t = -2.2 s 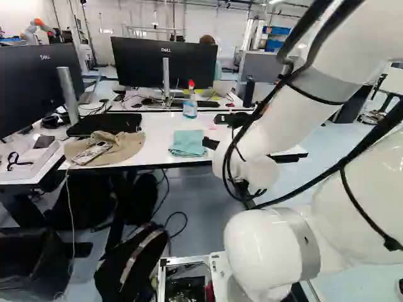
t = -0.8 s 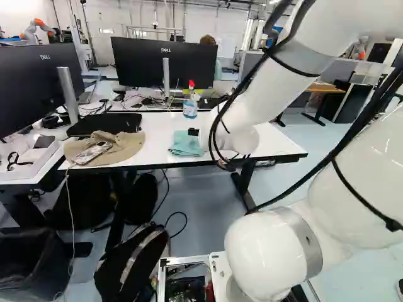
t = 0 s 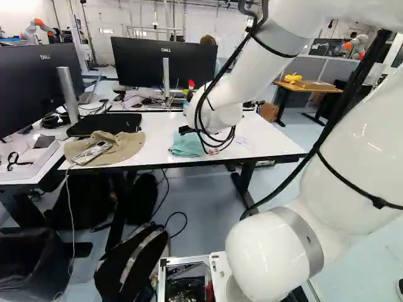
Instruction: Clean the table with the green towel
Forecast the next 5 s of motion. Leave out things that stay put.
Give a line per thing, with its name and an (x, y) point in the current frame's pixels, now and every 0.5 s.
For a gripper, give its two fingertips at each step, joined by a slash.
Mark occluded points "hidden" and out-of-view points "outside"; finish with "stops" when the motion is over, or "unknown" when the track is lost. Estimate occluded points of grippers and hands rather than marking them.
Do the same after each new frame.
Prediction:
green towel: (188, 143) (188, 143) (188, 143) (188, 143) (188, 143) (188, 143) (187, 143) (186, 142) (192, 138) (200, 133) (208, 134)
robot's right gripper: (184, 134)/(209, 133) (179, 131)/(204, 131) (172, 129)/(197, 129) (175, 132)/(200, 132) (175, 134)/(200, 134) (175, 139)/(200, 139) (181, 140)/(193, 140) (185, 139)/(189, 139) (190, 131)/(194, 131) (199, 127)/(203, 128) (209, 128)/(212, 128)

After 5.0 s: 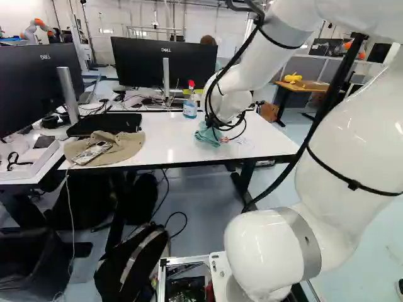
green towel: (208, 134) (215, 133) (215, 129) (209, 126) (205, 125) (205, 126) (205, 128) (205, 127) (205, 126) (205, 124) (210, 125)
robot's right gripper: (209, 128)/(212, 128) (218, 127)/(221, 128) (217, 123)/(220, 124) (211, 119)/(214, 120) (206, 119)/(209, 119) (205, 123)/(208, 124) (205, 126)/(208, 127) (205, 128)/(208, 129) (205, 126)/(208, 127) (205, 123)/(207, 123) (211, 122)/(214, 123)

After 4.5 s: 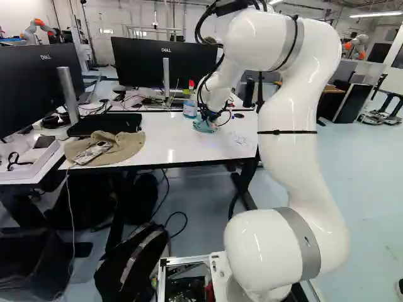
green towel: (205, 124) (210, 125) (214, 126) (211, 126) (206, 127) (201, 128) (200, 126) (205, 123) (211, 123) (216, 125) (217, 127)
robot's right gripper: (205, 123)/(207, 123) (211, 122)/(214, 123) (216, 125)/(219, 125) (214, 128)/(217, 128) (206, 129)/(210, 129) (199, 127)/(202, 127) (199, 123)/(202, 124) (204, 121)/(207, 122) (212, 121)/(215, 122) (218, 123)/(220, 124) (218, 127)/(221, 128)

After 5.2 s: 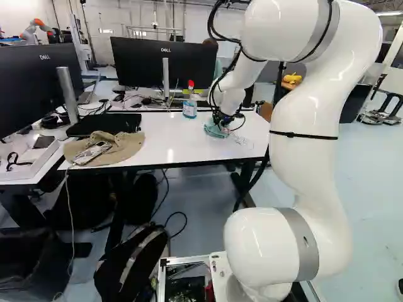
green towel: (217, 128) (210, 129) (202, 128) (197, 126) (198, 125) (197, 122) (198, 124) (197, 129) stops
robot's right gripper: (216, 128)/(219, 128) (209, 128)/(212, 128) (200, 126)/(203, 127) (197, 124)/(199, 125) (197, 120)/(200, 121) (197, 116)/(200, 116) (197, 119)/(200, 120) (197, 123)/(200, 124) stops

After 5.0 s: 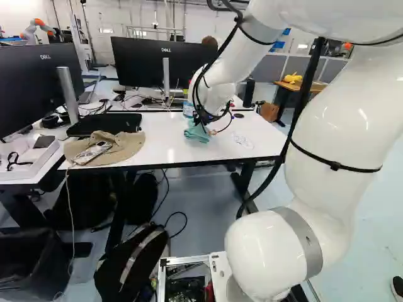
green towel: (197, 131) (206, 127) (214, 128) (224, 131) (233, 134) (240, 136) (240, 138) (239, 142) (238, 145) stops
robot's right gripper: (197, 126)/(200, 126) (205, 120)/(208, 121) (214, 122)/(218, 122) (224, 125)/(227, 126) (234, 126)/(238, 127) (241, 128)/(245, 129) (240, 130)/(244, 131) (239, 136)/(243, 137) (238, 139)/(242, 140) (238, 142)/(241, 143) (237, 145)/(241, 145)

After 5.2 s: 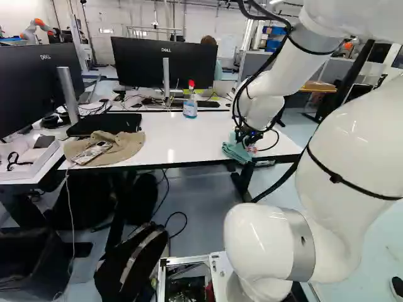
green towel: (238, 148) (247, 149) (249, 146) (246, 142) (242, 138) (234, 135) (226, 135) (224, 139) (229, 142) (237, 143) (244, 141)
robot's right gripper: (238, 145)/(242, 146) (248, 146)/(251, 147) (254, 143)/(258, 145) (249, 138)/(253, 139) (242, 134)/(245, 135) (233, 131)/(236, 132) (225, 131)/(228, 132) (222, 135)/(226, 135) (228, 139)/(232, 140) (237, 139)/(240, 140) (245, 138)/(248, 139)

